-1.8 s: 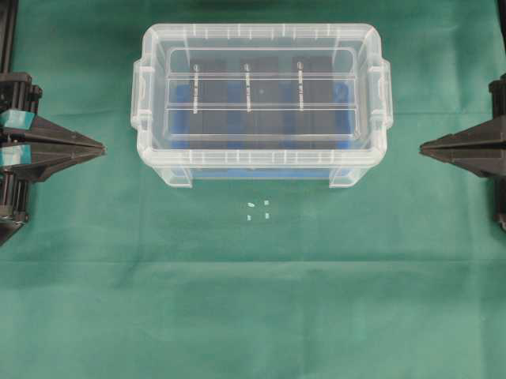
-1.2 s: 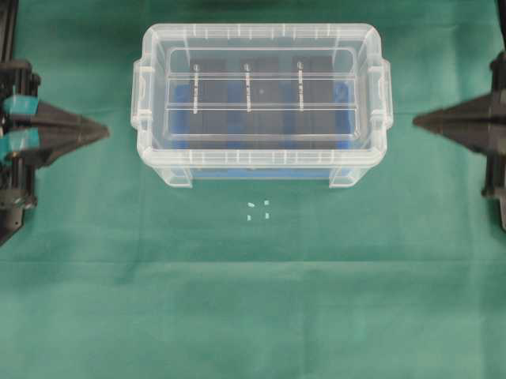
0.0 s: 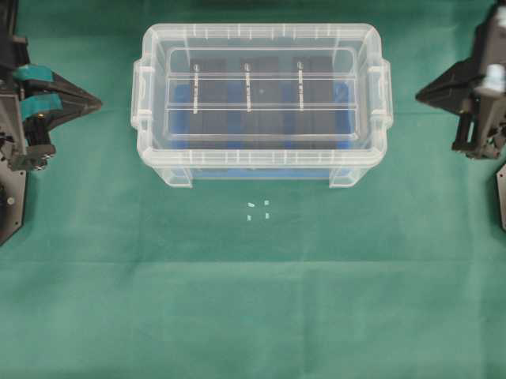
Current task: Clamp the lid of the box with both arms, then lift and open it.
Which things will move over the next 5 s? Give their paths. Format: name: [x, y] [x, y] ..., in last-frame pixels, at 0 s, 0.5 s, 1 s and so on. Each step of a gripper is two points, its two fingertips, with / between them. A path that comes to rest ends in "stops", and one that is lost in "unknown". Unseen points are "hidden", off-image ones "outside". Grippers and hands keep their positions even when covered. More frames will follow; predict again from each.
clear plastic lid: [262, 95] [262, 95] [262, 95] [262, 95] [262, 95] [262, 94] [262, 93] [261, 91] [260, 84] [262, 75] [263, 80]
robot's left gripper: [97, 100]/[97, 101] [84, 114]/[85, 115] [84, 121]/[84, 121] [86, 121]/[87, 122] [123, 106]/[123, 107] [136, 101]/[136, 102] [136, 101]/[136, 102] [135, 100]/[135, 101] [132, 93]/[132, 94] [129, 86]/[129, 87] [129, 89]/[129, 90]
robot's right gripper: [422, 88]/[423, 85] [434, 103]/[435, 100] [434, 101]/[434, 98] [429, 100]/[429, 97] [404, 94]/[405, 92] [385, 87]/[385, 85] [383, 87]/[384, 85] [382, 84]/[382, 82] [384, 75]/[385, 73] [389, 66]/[390, 63] [393, 67]/[393, 64]

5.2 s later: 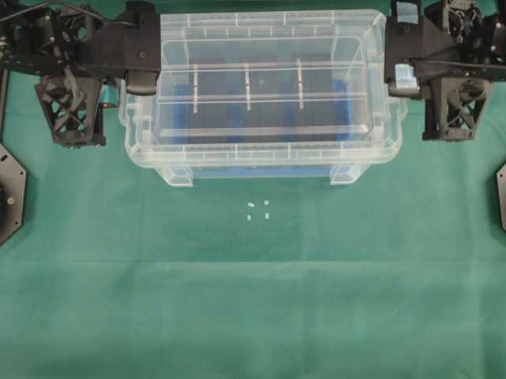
clear plastic lid: [263, 87] [263, 130] [259, 187] [256, 235] [258, 251] [261, 263] [263, 273] [262, 275] [262, 270] stops
robot's left gripper: [127, 97]/[127, 98] [126, 142]/[126, 143] [124, 200]/[124, 201] [120, 236]/[120, 236] [124, 249]/[124, 250] [139, 262]/[139, 263] [153, 272]/[153, 273] [152, 272]/[152, 273] [140, 267]/[140, 268] [123, 270]/[123, 271] [130, 278]/[130, 279]
robot's right gripper: [393, 79]/[393, 76] [395, 114]/[395, 112] [396, 169]/[397, 167] [392, 218]/[392, 215] [388, 234]/[388, 231] [381, 249]/[381, 246] [372, 265]/[372, 263] [368, 269]/[368, 267] [382, 268]/[382, 266] [397, 269]/[397, 267] [388, 273]/[388, 271]

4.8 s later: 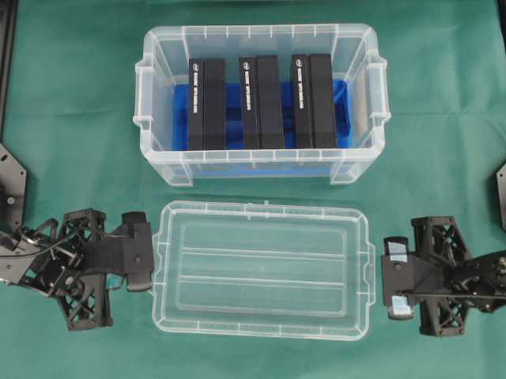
robot's left gripper: [125, 273]/[125, 274] [139, 287]/[139, 288] [153, 295]/[152, 296] [172, 238]/[172, 239] [159, 133]/[159, 134] [103, 77]/[103, 78] [92, 82]/[92, 83] [96, 94]/[96, 95] [99, 108]/[99, 109] [102, 122]/[102, 123] [103, 125]/[103, 126]
robot's right gripper: [395, 271]/[395, 268] [380, 268]/[380, 266] [377, 262]/[378, 259] [378, 201]/[378, 197] [411, 79]/[413, 75] [436, 38]/[438, 35] [417, 48]/[418, 45] [406, 65]/[407, 62] [396, 80]/[397, 77] [386, 91]/[386, 88] [386, 91]/[386, 89]

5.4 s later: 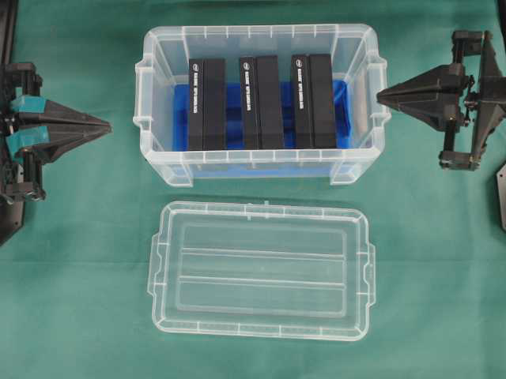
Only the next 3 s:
robot's right gripper: [386, 91]/[386, 89] [386, 97]/[387, 94] [386, 99]/[387, 97] [383, 105]/[384, 102] stops

